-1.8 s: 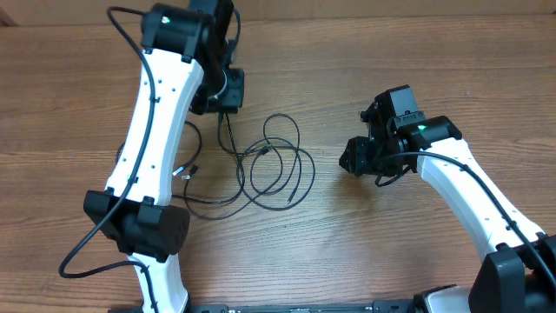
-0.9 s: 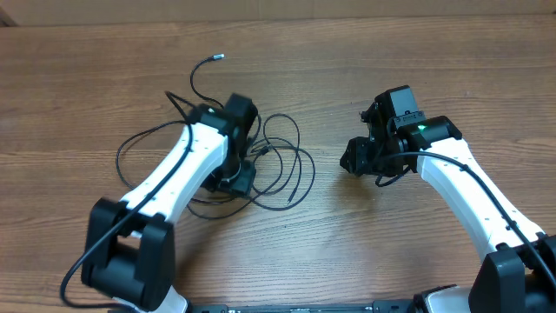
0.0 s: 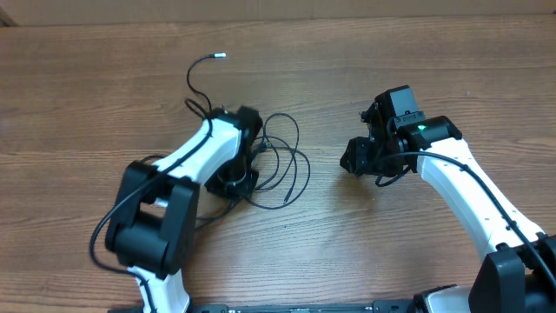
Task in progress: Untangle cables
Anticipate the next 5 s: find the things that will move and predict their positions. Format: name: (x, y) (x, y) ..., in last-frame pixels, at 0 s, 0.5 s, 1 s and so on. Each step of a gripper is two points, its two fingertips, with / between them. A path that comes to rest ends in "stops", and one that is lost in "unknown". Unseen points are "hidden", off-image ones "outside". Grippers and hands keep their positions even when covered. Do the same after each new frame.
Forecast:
long thick black cable: (193, 151) (213, 139) (276, 87) (221, 103) (166, 120) (67, 146) (49, 156) (79, 157) (90, 158) (102, 157) (116, 147)
medium black USB cable: (255, 177) (233, 161) (287, 126) (281, 129) (274, 131) stops
robot's left gripper: (234, 198)/(234, 198) (265, 108)/(266, 108) (277, 56)/(277, 56) (268, 42)/(268, 43) (148, 17)/(148, 17) outside outside (50, 94)/(51, 93) (48, 106)/(65, 93) (37, 117)/(78, 85) (39, 117)/(80, 85)

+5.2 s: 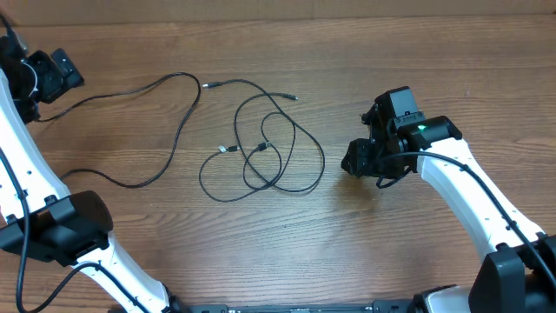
long thick black cable: (122, 143) (122, 143) (122, 143) (122, 143) (122, 143) (122, 143) (122, 143) (120, 146) (95, 154) (56, 165) (66, 174)
robot's left gripper: (45, 114)/(85, 83) (92, 103)/(135, 81) (130, 162)/(176, 146) (138, 130)/(180, 121) (165, 126)/(198, 124) (180, 122)/(210, 123) (173, 127)/(203, 128) (182, 133)/(183, 133) (143, 111)/(143, 111) (70, 130)/(70, 130) (46, 148)/(86, 122)
robot's right gripper: (345, 166)/(365, 168) (346, 168)/(366, 170) (342, 168)/(370, 170) (340, 169)/(372, 172) (341, 171)/(373, 174) stops

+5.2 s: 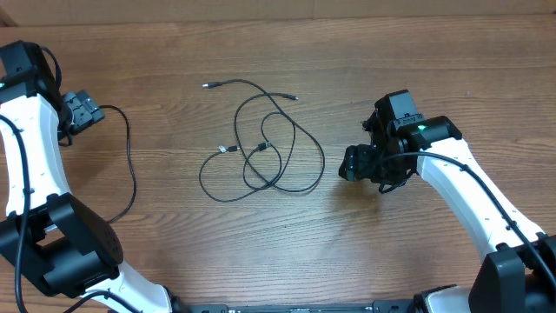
medium black USB cable: (272, 132) (272, 132) (272, 132) (272, 132) (272, 132) (271, 129) (270, 115) (283, 122) stops
robot's left gripper: (53, 146)/(92, 119) (120, 111)/(157, 95) (214, 104)/(251, 108) (278, 126)/(309, 153) (299, 164)/(322, 194) (301, 177)/(302, 178) (309, 108)/(309, 108) (241, 32)/(247, 35) (183, 22)/(188, 24) (192, 38)/(230, 49) (221, 71)/(254, 76)
robot's right gripper: (343, 174)/(372, 176) (342, 173)/(372, 176) (362, 177)/(395, 186) (407, 171)/(440, 202) (421, 175)/(453, 206) stops

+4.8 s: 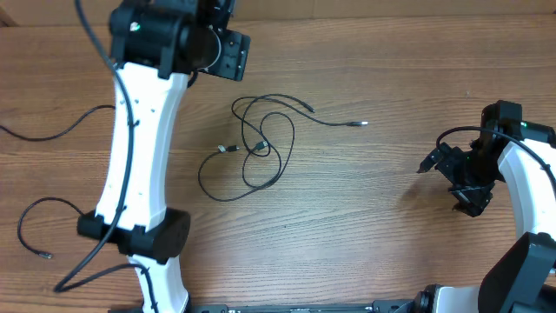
medium black USB cable: (281, 118) (281, 118) (281, 118) (281, 118) (280, 116) (255, 103) (165, 108) (53, 150) (49, 152) stops
robot's left gripper: (207, 55)/(242, 62) (225, 91)/(257, 92) (228, 109)/(259, 107) (230, 127)/(260, 123) (249, 135)/(249, 135) (227, 95)/(227, 95) (116, 50)/(116, 49) (4, 74)/(5, 74) outside stops

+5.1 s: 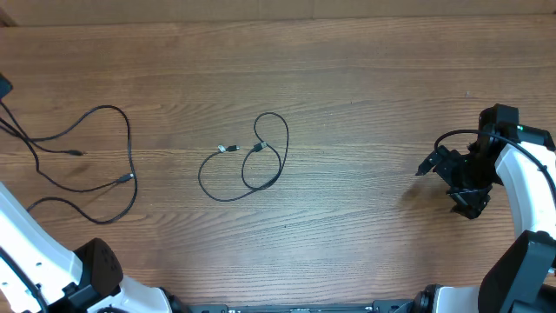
medium black USB cable: (49, 153) (59, 163) (69, 172) (77, 175) (87, 179) (99, 187) (112, 203) stops
robot's left gripper: outside (19, 106)/(19, 106) (55, 138)/(55, 138) (70, 156)/(71, 155) (61, 165)/(80, 150) (39, 154)/(61, 136) (34, 150)/(57, 130) (75, 138)/(102, 123) (82, 163)/(114, 146) (103, 170)/(133, 131) (123, 179)/(143, 147)

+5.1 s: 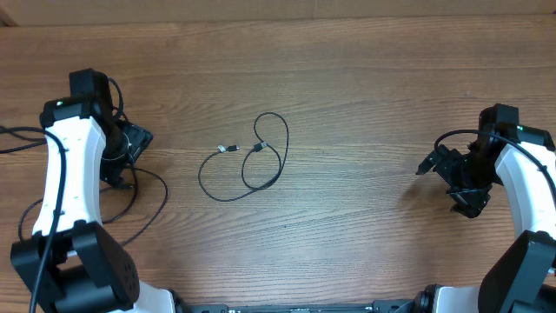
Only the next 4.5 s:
medium black USB cable: (113, 203) (108, 204) (68, 202) (63, 200) (67, 199) (71, 199) stops
robot's left gripper: (124, 179)/(142, 150) (104, 175)/(104, 175) outside outside outside outside (16, 110)/(24, 83) (64, 137)/(81, 114) (57, 173)/(78, 146) (80, 191)/(97, 166)

